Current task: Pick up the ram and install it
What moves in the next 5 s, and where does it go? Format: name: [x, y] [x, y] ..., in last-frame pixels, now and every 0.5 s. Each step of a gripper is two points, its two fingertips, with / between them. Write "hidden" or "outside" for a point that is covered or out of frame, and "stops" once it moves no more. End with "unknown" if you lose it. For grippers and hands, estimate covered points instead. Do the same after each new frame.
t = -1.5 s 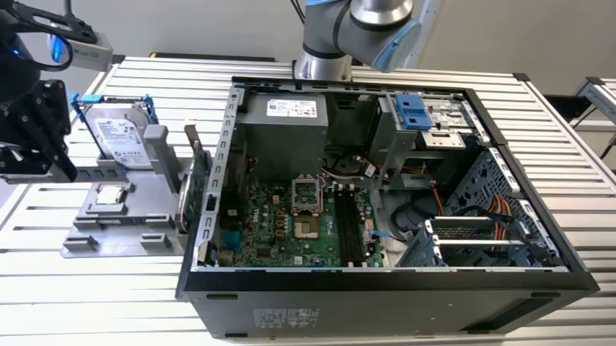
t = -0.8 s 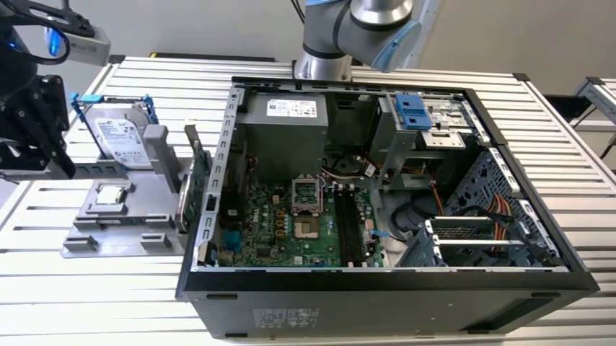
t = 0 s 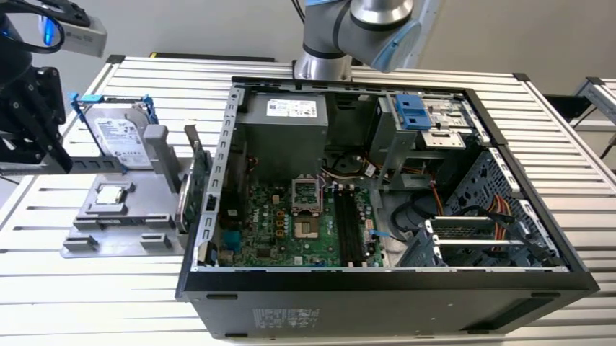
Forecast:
RAM stick: [56, 165] [53, 162] [51, 159] [48, 156] [51, 155] [53, 155] [55, 155] [59, 155] [64, 155] [68, 155] [71, 155]
gripper: [62, 168]/[62, 168] [59, 165]/[59, 165] [56, 161]/[56, 161] [54, 158]/[54, 158] [54, 158]/[54, 158] [55, 158]/[55, 158] [59, 158]/[59, 158] [64, 158]/[64, 158] [68, 158]/[68, 158] [73, 158]/[73, 158] [76, 158]/[76, 158]

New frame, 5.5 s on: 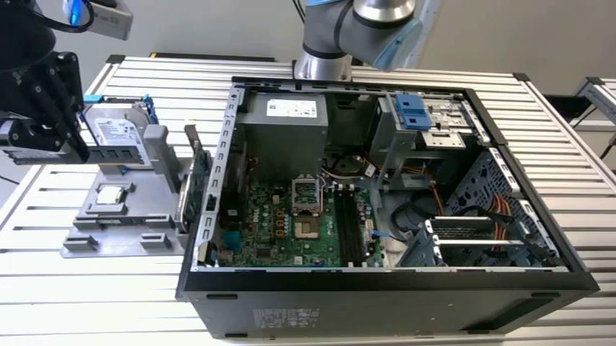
RAM stick: [75, 155] [79, 155] [83, 155] [89, 155] [95, 155] [102, 155] [108, 155] [115, 155] [122, 156] [128, 156] [135, 156]
gripper: [79, 158]/[79, 158] [84, 158]/[84, 158] [89, 158]/[89, 158] [96, 158]/[96, 158] [102, 159]/[102, 159] [109, 159]/[109, 159] [115, 159]/[115, 159] [122, 159]/[122, 159] [128, 159]/[128, 159] [134, 159]/[134, 159] [140, 159]/[140, 159]

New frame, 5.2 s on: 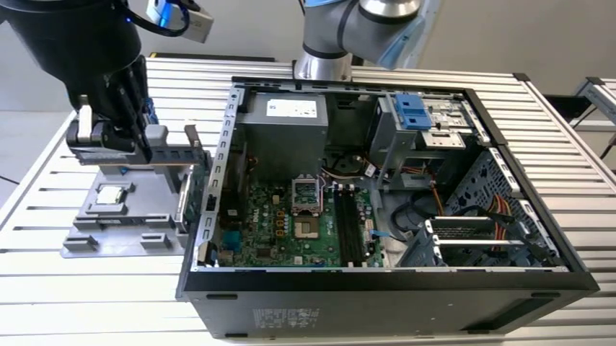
RAM stick: [138, 156] [142, 156] [147, 156] [151, 156] [157, 156] [163, 156] [170, 156] [177, 156] [185, 156] [192, 156] [199, 156]
gripper: [142, 159]/[142, 159] [148, 159]/[148, 159] [153, 159]/[153, 159] [158, 159]/[158, 159] [163, 159]/[163, 159] [170, 159]/[170, 159] [177, 159]/[177, 159] [184, 159]/[184, 159] [192, 159]/[192, 159] [198, 159]/[198, 159] [205, 160]/[205, 160]

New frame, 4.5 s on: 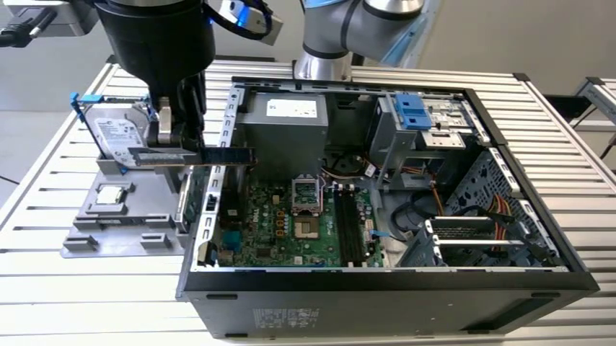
RAM stick: [192, 156] [199, 156] [206, 157] [212, 157] [219, 157] [226, 157] [232, 157] [239, 157] [246, 157] [252, 157] [259, 157]
gripper: [198, 159]/[198, 159] [205, 160]/[205, 160] [211, 160]/[211, 160] [217, 160]/[217, 160] [224, 160]/[224, 160] [230, 160]/[230, 160] [237, 160]/[237, 160] [244, 160]/[244, 160] [251, 160]/[251, 160] [257, 160]/[257, 160] [263, 160]/[263, 160]

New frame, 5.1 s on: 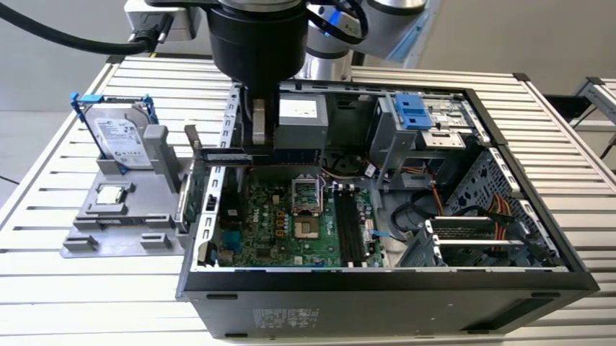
RAM stick: [260, 157] [265, 157] [271, 157] [277, 157] [282, 157] [288, 157] [293, 157] [299, 157] [305, 157] [310, 157] [316, 157]
gripper: [264, 160]/[264, 160] [270, 160]/[270, 160] [276, 160]/[276, 160] [281, 160]/[281, 160] [287, 160]/[287, 160] [293, 160]/[293, 160] [298, 160]/[298, 160] [304, 161]/[304, 161] [310, 161]/[310, 161] [315, 161]/[315, 161] [319, 161]/[319, 161]

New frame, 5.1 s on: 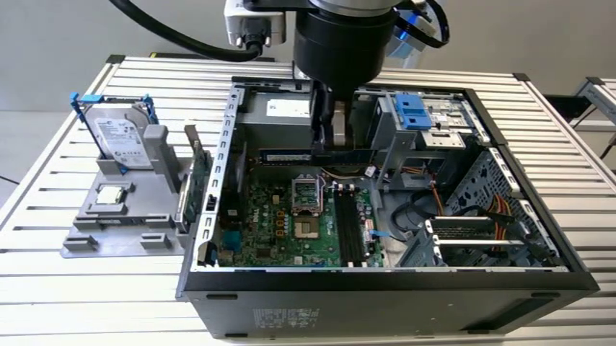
RAM stick: [317, 157] [321, 157] [326, 157] [330, 157] [331, 156] [333, 156] [334, 156] [335, 156] [335, 153] [336, 149] [336, 146]
gripper: [320, 161]/[320, 161] [324, 161]/[324, 161] [329, 161]/[329, 161] [333, 161]/[333, 161] [336, 161]/[336, 161] [337, 161]/[337, 161] [338, 161]/[338, 161] [337, 159]/[337, 159] [337, 156]/[337, 156] [336, 153]/[336, 153] [337, 150]/[337, 150]

